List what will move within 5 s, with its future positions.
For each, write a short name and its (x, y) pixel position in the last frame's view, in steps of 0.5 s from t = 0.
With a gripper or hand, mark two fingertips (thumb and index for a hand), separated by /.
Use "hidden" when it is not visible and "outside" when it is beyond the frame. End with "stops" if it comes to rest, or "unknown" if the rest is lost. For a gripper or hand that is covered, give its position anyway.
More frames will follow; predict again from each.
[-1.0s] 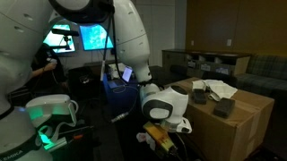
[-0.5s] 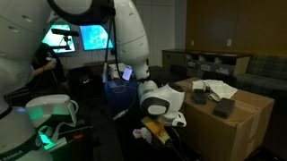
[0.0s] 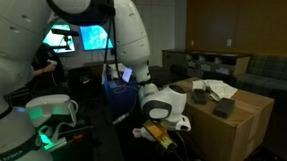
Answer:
white crumpled plastic bag: (148, 132) (148, 132) (148, 132) (148, 132) (148, 132) (148, 133) (148, 133) (150, 134) (150, 133) (150, 128) (153, 118)
human hand on the left: (52, 64)/(56, 66) (52, 62)/(56, 63) (52, 56)/(55, 57) (54, 57)/(57, 58) (57, 60)/(60, 62) (59, 63)/(62, 64) (60, 65)/(63, 66) (60, 65)/(63, 66) (58, 60)/(62, 61) (55, 53)/(59, 54) (54, 45)/(58, 47)
gripper: (166, 153)/(158, 146) (170, 158)/(160, 148) (173, 150)/(160, 139) (167, 136)/(155, 127) (156, 131)/(146, 123) (153, 130)/(144, 123) (154, 135)/(145, 127) (155, 137)/(147, 131) (153, 136)/(150, 133) (151, 129)/(150, 128) (153, 119)/(152, 118)

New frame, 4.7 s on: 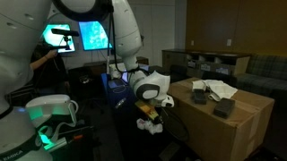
white crumpled plastic bag: (150, 126) (154, 114) (159, 101) (168, 90) (180, 84) (188, 86) (189, 86) (189, 85) stops
human hand on the left: (54, 50)/(57, 51) (55, 43)/(58, 45) (56, 37)/(59, 39) (64, 37)/(67, 39) (71, 39)/(74, 41) (72, 39)/(75, 41) (69, 38)/(72, 40) (61, 36)/(64, 37) (46, 27)/(50, 28) (32, 25)/(36, 27) (22, 25)/(25, 26)
gripper: (152, 126)/(151, 125) (155, 115)/(154, 114) (161, 102)/(160, 101) (169, 89)/(168, 89) (181, 83)/(180, 82) (188, 86)/(187, 86) (193, 87)/(188, 86) (197, 82)/(183, 79) (199, 81)/(181, 77) (196, 84)/(175, 77) (191, 91)/(168, 80)

